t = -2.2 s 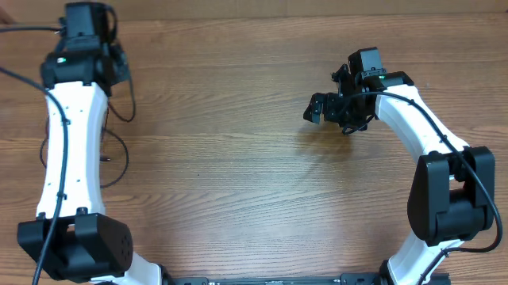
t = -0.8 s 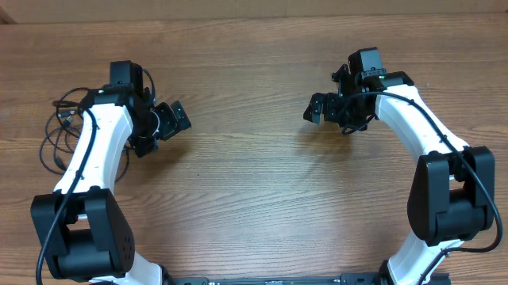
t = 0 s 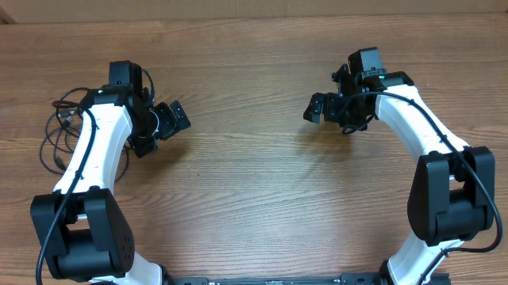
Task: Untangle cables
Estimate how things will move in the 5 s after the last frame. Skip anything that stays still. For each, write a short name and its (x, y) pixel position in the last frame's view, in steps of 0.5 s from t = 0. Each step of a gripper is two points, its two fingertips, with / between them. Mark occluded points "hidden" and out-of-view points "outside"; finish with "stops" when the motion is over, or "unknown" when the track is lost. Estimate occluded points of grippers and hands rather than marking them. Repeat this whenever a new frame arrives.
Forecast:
robot's left gripper: (158, 147)/(188, 125) (158, 147)/(188, 125) (158, 140)/(189, 119) (138, 126)/(175, 106) (142, 126)/(178, 106) (149, 160)/(183, 141) (144, 199)/(181, 189) (136, 193)/(174, 192) (122, 158)/(163, 162) (120, 166)/(155, 154) (140, 169)/(180, 166)

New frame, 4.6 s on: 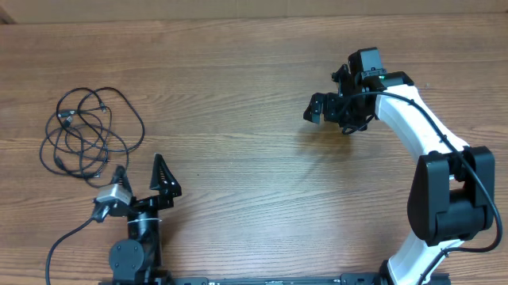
robot's left gripper: (122, 167)/(157, 155) (141, 168)/(182, 166) stops
robot's right gripper: (306, 118)/(338, 123) (306, 118)/(338, 123) (306, 118)/(338, 123) (306, 118)/(338, 123) (306, 118)/(338, 123) (306, 118)/(338, 123) (307, 113)/(339, 117) (339, 90)/(380, 84) (381, 149)/(430, 127) (366, 221)/(409, 213) (379, 258)/(423, 243)

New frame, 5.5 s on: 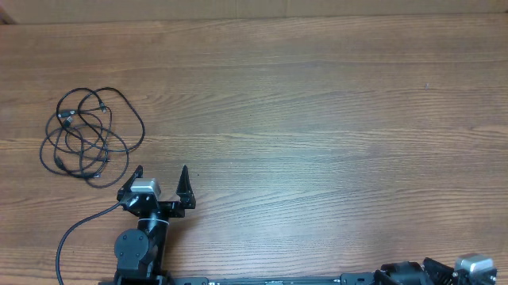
robot's right gripper: (380, 274)/(424, 261) (371, 275)/(413, 265) (402, 244)/(458, 221) (424, 225)/(493, 202) (398, 169)/(457, 151) (368, 159)/(411, 148) (360, 164)/(398, 157) (354, 165)/(393, 157) stops

